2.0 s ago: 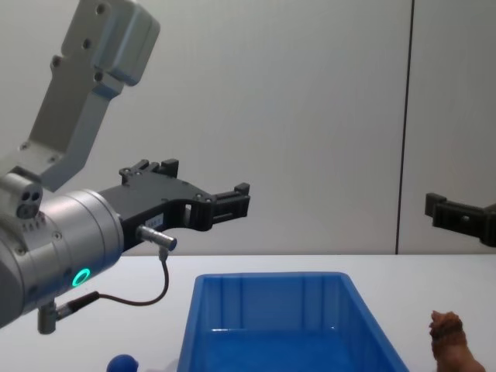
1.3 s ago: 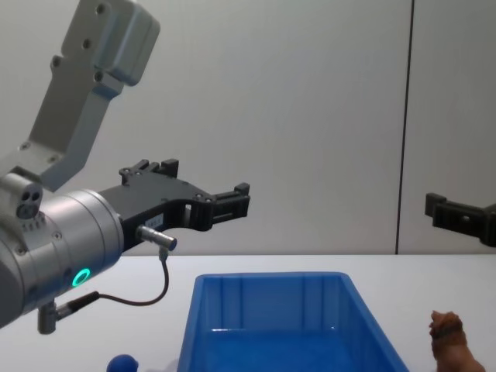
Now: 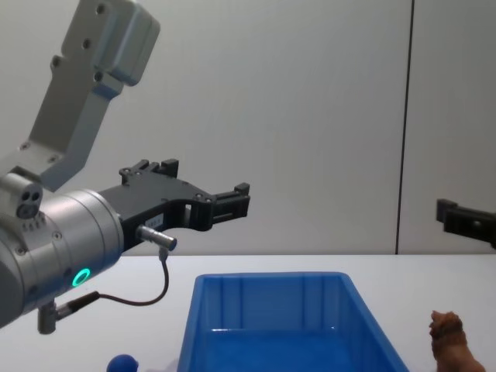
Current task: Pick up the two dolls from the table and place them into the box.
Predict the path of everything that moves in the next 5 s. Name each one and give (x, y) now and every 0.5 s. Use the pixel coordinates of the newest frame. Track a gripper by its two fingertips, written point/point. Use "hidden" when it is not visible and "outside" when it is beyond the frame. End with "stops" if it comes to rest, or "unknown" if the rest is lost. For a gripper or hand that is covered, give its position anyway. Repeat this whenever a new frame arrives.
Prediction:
pink toy pig: hidden hidden hidden hidden hidden hidden (483, 283) (454, 249) (363, 236) (290, 370) hidden
right gripper: (443, 210)/(494, 198) (473, 251)/(494, 238) (494, 285)/(494, 272) outside outside outside outside (439, 263)/(466, 255) (351, 253)/(377, 245) (290, 265)/(339, 250) (310, 272)/(374, 254)

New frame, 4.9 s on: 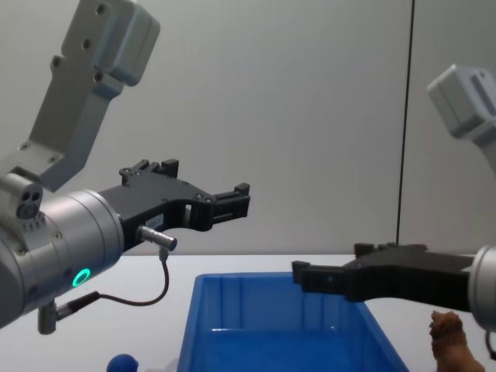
brown toy lion: (455, 350) (455, 350) (455, 350) (455, 350) (455, 350) (453, 343) (434, 298) (379, 241) (293, 325) (249, 341) (249, 341)
right gripper: (298, 272)/(361, 253) (360, 274)/(428, 255) (423, 308)/(494, 290) (428, 350)/(494, 333) (441, 370)/(488, 363) (449, 366)/(481, 361) (433, 323)/(463, 314) (378, 267)/(409, 258) (305, 256)/(343, 246) (300, 253)/(363, 239) (360, 245)/(429, 232)

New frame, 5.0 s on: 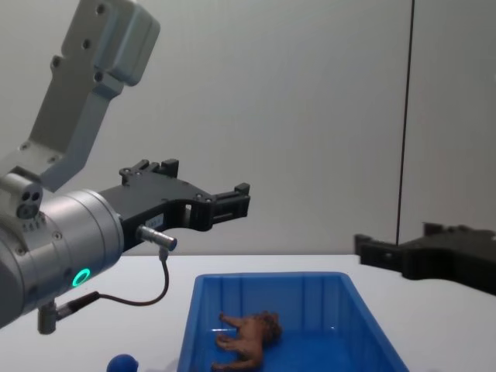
blue rounded toy: (122, 367) (122, 367) (122, 367) (122, 367) (122, 367) (122, 367) (122, 367) (121, 367) (118, 361) (124, 312) (172, 259)
left gripper: (172, 169)/(243, 195) (164, 172)/(235, 197) (155, 175)/(226, 200) (98, 218)/(172, 239) (71, 284)/(146, 305) (74, 326)/(146, 349) (87, 344)/(152, 367) (107, 358)/(146, 370) (109, 349)/(140, 356) (116, 294)/(145, 299) (164, 240)/(192, 245)
right gripper: (360, 245)/(429, 232) (394, 240)/(463, 229) (427, 235)/(494, 225) (432, 234)/(494, 224) stops

